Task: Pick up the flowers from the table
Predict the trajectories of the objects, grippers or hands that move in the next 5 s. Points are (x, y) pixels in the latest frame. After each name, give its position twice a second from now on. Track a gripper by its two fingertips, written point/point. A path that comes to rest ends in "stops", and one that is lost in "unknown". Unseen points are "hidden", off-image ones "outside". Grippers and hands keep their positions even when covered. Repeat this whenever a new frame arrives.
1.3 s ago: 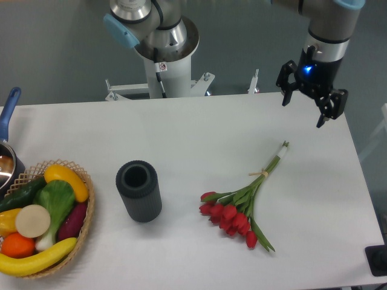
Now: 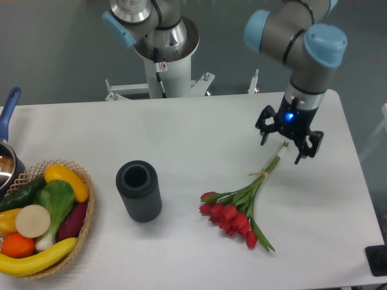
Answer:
bouquet of red tulips: (244, 202) (244, 202) (244, 202) (244, 202) (244, 202) (242, 202) (241, 202) (243, 203) (250, 201) (249, 195) (254, 185)
gripper: (296, 161)/(265, 144) (274, 193)/(245, 175) (266, 202)/(239, 184) (261, 200)/(235, 183) (260, 202)/(233, 185) (257, 203)/(232, 187) (253, 202)/(237, 192) (250, 200)/(241, 195) (257, 201)/(248, 196) (263, 192)/(252, 187) (261, 185)/(247, 181)

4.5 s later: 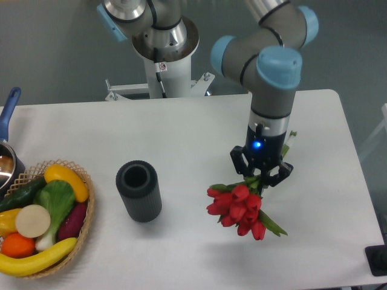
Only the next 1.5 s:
bouquet of red tulips: (249, 195) (254, 185) (264, 175) (267, 172)
gripper: (263, 192)/(252, 187) (261, 185)/(247, 181) (273, 179)/(258, 174) (275, 176)/(260, 172)

